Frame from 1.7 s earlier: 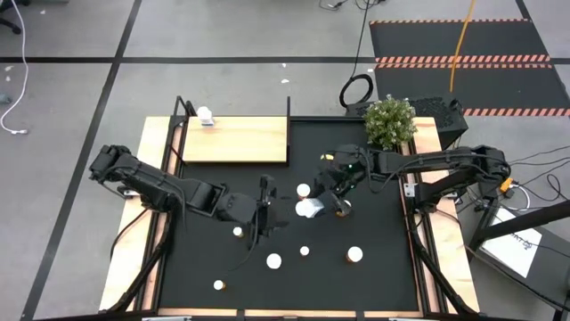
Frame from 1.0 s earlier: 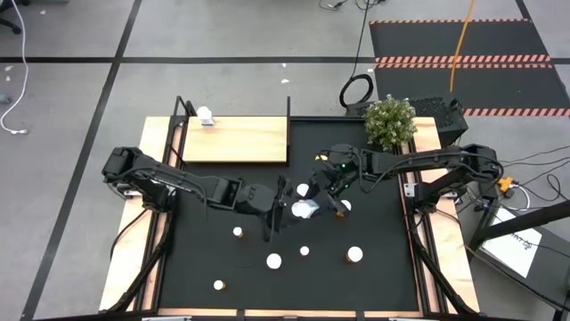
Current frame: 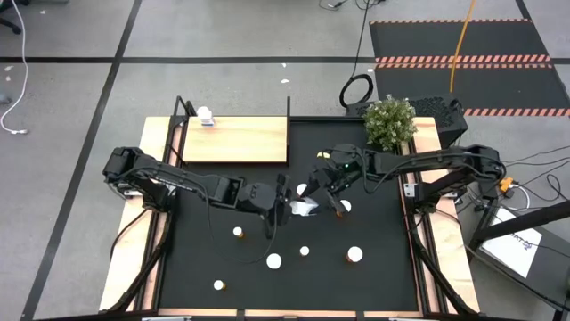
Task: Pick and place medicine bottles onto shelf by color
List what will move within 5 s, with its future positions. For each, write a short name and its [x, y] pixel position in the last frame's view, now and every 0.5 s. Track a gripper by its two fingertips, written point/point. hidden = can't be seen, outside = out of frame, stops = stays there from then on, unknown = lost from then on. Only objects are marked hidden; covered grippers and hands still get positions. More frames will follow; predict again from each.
white medicine bottle: [303, 207] [276, 195] [239, 168] [212, 141] [206, 134] stops
left gripper: [305, 201]/[302, 215] [279, 189]/[275, 204] [241, 161]/[238, 176] [214, 135]/[214, 149] [206, 128]/[208, 142] stops
right gripper: [300, 196]/[312, 214] [314, 174]/[319, 194] [322, 164]/[324, 186] stops

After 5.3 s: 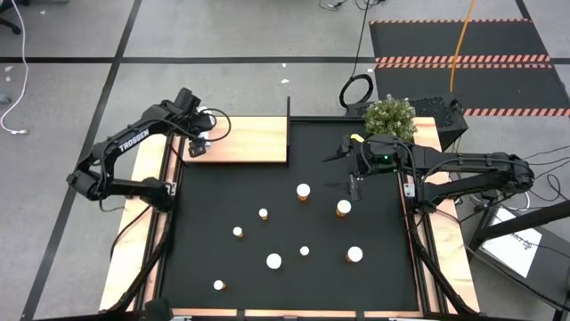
left gripper: [204, 129]/[207, 143] [204, 129]/[207, 144] [203, 126]/[208, 147] [201, 129]/[209, 150] [202, 140]/[211, 160] [204, 145]/[213, 165] [203, 144]/[213, 164] [204, 144]/[213, 164] [208, 144]/[217, 165] [212, 144]/[220, 165] [215, 144]/[223, 164]

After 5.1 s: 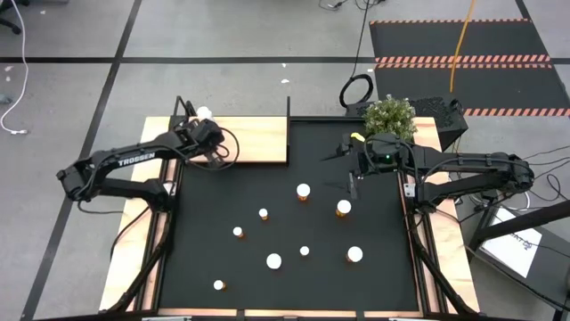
left gripper: [216, 144]/[224, 164] [224, 147]/[228, 169] [233, 151]/[233, 174] [237, 152]/[235, 175] [238, 152]/[236, 175] [240, 152]/[237, 175] [244, 152]/[239, 175] [252, 150]/[242, 174] [260, 149]/[249, 174] [267, 159]/[263, 181] [283, 169]/[281, 190]
right gripper: [321, 160]/[323, 184] [313, 169]/[319, 192] [305, 177]/[315, 201] [301, 181]/[309, 203] [300, 182]/[306, 204] [299, 182]/[304, 204] [300, 184]/[303, 202] [300, 185]/[303, 200] stops

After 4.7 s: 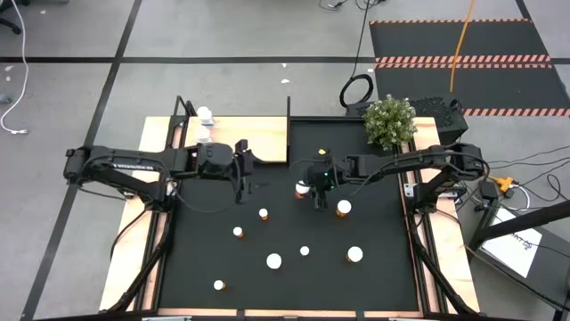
left gripper: [270, 163]/[270, 185] [293, 174]/[290, 195] [299, 176]/[297, 197] [302, 177]/[300, 198] [302, 177]/[301, 198] [304, 177]/[302, 197] [304, 177]/[302, 198] [303, 178]/[301, 198] [298, 179]/[295, 200] stops

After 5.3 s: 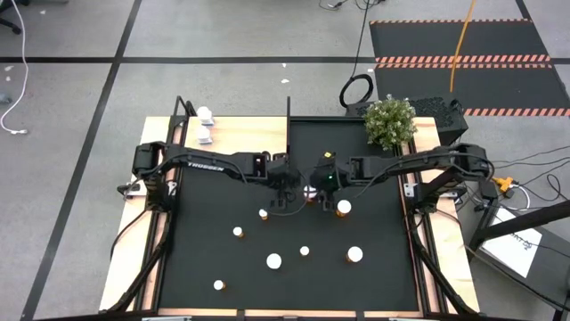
left gripper: [297, 180]/[294, 201] [305, 181]/[301, 202] [313, 182]/[308, 203] [315, 183]/[309, 204] [312, 181]/[306, 203] [311, 180]/[305, 202] [315, 181]/[309, 203] stops
right gripper: [308, 187]/[311, 202] [319, 175]/[320, 192] [331, 163]/[329, 183] stops

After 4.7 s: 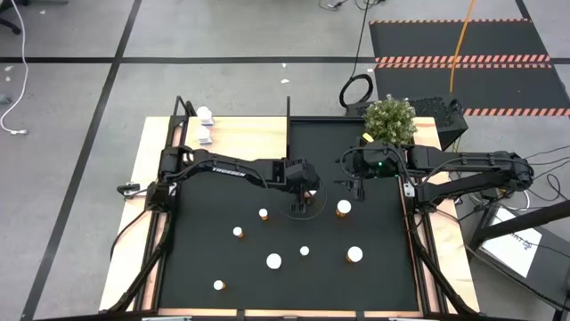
amber bottle with white cap: [310, 191] [310, 191] [309, 191] [309, 191] [308, 193] [296, 178] [271, 147] [239, 108] [229, 107] [226, 113] [225, 116]
left gripper: [315, 185]/[311, 202] [314, 185]/[310, 200] [312, 185]/[308, 199] [312, 185]/[308, 199] [311, 186]/[307, 201] [299, 173]/[294, 188] [271, 142]/[270, 156] [236, 105]/[241, 117] [225, 102]/[232, 115] [222, 108]/[229, 121] [221, 111]/[227, 123]

